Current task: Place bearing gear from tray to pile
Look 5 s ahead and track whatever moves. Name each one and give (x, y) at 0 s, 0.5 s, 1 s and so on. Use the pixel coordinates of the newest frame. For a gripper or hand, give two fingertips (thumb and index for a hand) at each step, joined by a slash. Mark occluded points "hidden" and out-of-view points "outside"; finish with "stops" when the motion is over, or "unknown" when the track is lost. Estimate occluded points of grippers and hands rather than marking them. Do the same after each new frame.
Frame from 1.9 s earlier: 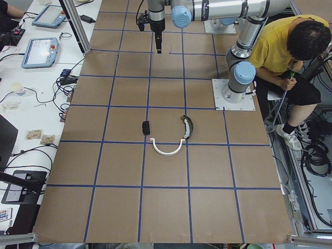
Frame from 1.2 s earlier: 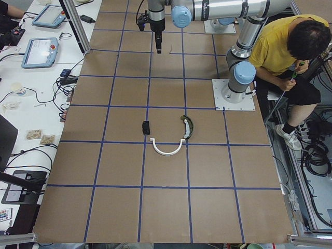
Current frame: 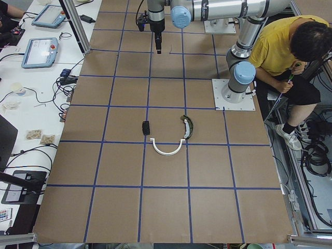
hand on the left: (291, 82)/(291, 86) (289, 95)/(287, 98) (293, 104)/(291, 107) (297, 113)/(295, 117) (301, 121)/(298, 125) (302, 121)/(300, 125) (303, 121)/(300, 125) (300, 122)/(297, 126) (296, 122)/(292, 126) (292, 121)/(288, 125) (290, 120)/(286, 124)
hand on the right: (294, 68)/(295, 72) (294, 74)/(294, 78) (294, 76)/(296, 80) (295, 78)/(297, 81) (296, 79)/(298, 83) stops
robot's right gripper: outside outside outside outside outside outside outside outside outside (140, 6)/(139, 4) (149, 40)/(150, 38)

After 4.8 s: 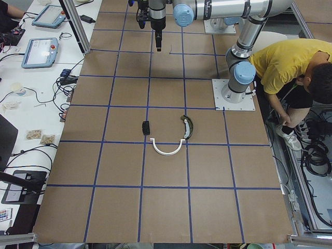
small black bearing gear: hidden hidden (155, 61) (155, 61) (155, 61) (155, 61) (155, 61) (154, 62) (149, 65) (145, 68) (147, 86)
hand on the left: (289, 121)/(285, 125) (290, 118)/(287, 122) (290, 116)/(290, 120) (292, 115)/(291, 119) (293, 114)/(291, 119) (293, 114)/(290, 118) (292, 114)/(290, 118) (291, 113)/(290, 118) (292, 113)/(292, 118) stops
robot's left gripper: (159, 52)/(159, 41) (161, 52)/(161, 42) (160, 54)/(160, 43) (154, 53)/(155, 43) (149, 54)/(152, 45) (151, 61)/(154, 53) (153, 66)/(156, 58) (154, 66)/(156, 61) (154, 64)/(155, 62) (146, 66)/(147, 64) (145, 92)/(146, 89)
robot's right gripper: (143, 26)/(144, 25) (156, 52)/(157, 50) (151, 46)/(153, 40) (147, 10)/(147, 3) outside outside outside outside outside outside outside

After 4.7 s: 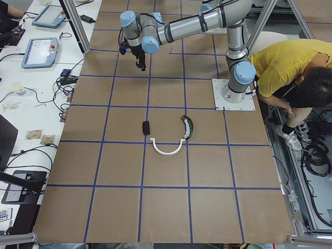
small black bearing gear: (143, 70) (149, 94) (155, 118) (159, 131) (161, 132) stops
small black bearing gear: hidden hidden (145, 18) (148, 32) (153, 53) hidden hidden hidden hidden (153, 57) (151, 58)
hand on the left: (293, 113)/(294, 117) (294, 113)/(294, 117) (294, 113)/(294, 117) (294, 113)/(294, 117) (294, 113)/(294, 117) (293, 113)/(293, 118) (292, 114)/(291, 119) (292, 114)/(290, 119) (292, 113)/(288, 117) (292, 112)/(287, 116) (286, 111)/(281, 115)
hand on the right: (296, 80)/(298, 84) (296, 80)/(298, 84) (297, 81)/(298, 84) (297, 81)/(298, 84) (297, 80)/(298, 84) (296, 80)/(298, 83) (296, 79)/(298, 83) (295, 78)/(297, 82) (293, 76)/(294, 80) (290, 73)/(290, 78) (289, 72)/(289, 77)
robot's left gripper: (144, 72)/(145, 70) (149, 102)/(149, 98) (157, 125)/(158, 122) (162, 133)/(162, 130) (162, 134)/(163, 130) (162, 136)/(163, 123) (146, 109)/(148, 97) (142, 73)/(145, 63) (147, 60)/(150, 51) (149, 60)/(152, 52) (150, 61)/(153, 54)
robot's right gripper: outside outside (147, 5)/(147, 3) (149, 42)/(150, 41) (153, 54)/(153, 52) (148, 37)/(149, 30) (152, 2)/outside outside outside outside outside

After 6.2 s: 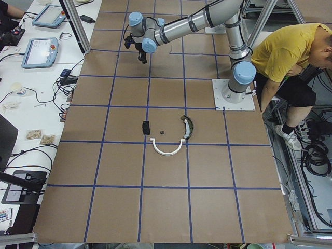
small black bearing gear: (145, 62) (143, 91) (148, 113) (156, 126) (157, 128) (159, 129) (161, 129) (163, 128) (164, 128) (167, 129) (169, 129)
hand on the left: (265, 109)/(262, 114) (265, 109)/(262, 114) (265, 109)/(262, 114) (266, 110)/(262, 114) (265, 111)/(262, 116) (267, 110)/(265, 115) (274, 103)/(273, 108) (276, 101)/(275, 106) (276, 101)/(275, 106) (288, 77)/(287, 81) (297, 59)/(297, 62)
robot's left gripper: (144, 64)/(145, 62) (140, 93)/(141, 90) (151, 120)/(151, 116) (156, 128)/(156, 125) (158, 130)/(159, 127) (160, 130)/(160, 127) (162, 129)/(162, 126) (162, 133)/(162, 120) (163, 131)/(163, 118) (163, 130)/(163, 119) (160, 129)/(160, 116)

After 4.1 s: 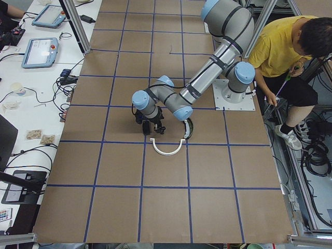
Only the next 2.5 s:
hand on the left: (276, 101)/(275, 106) (292, 70)/(291, 74) (298, 59)/(296, 62) (297, 58)/(295, 62) (295, 58)/(294, 63) (295, 61)/(294, 64)
robot's left gripper: (163, 131)/(163, 118) (163, 129)/(163, 120) (157, 125)/(158, 112) (143, 93)/(145, 81) (147, 54)/(148, 43) (155, 48)/(156, 37)

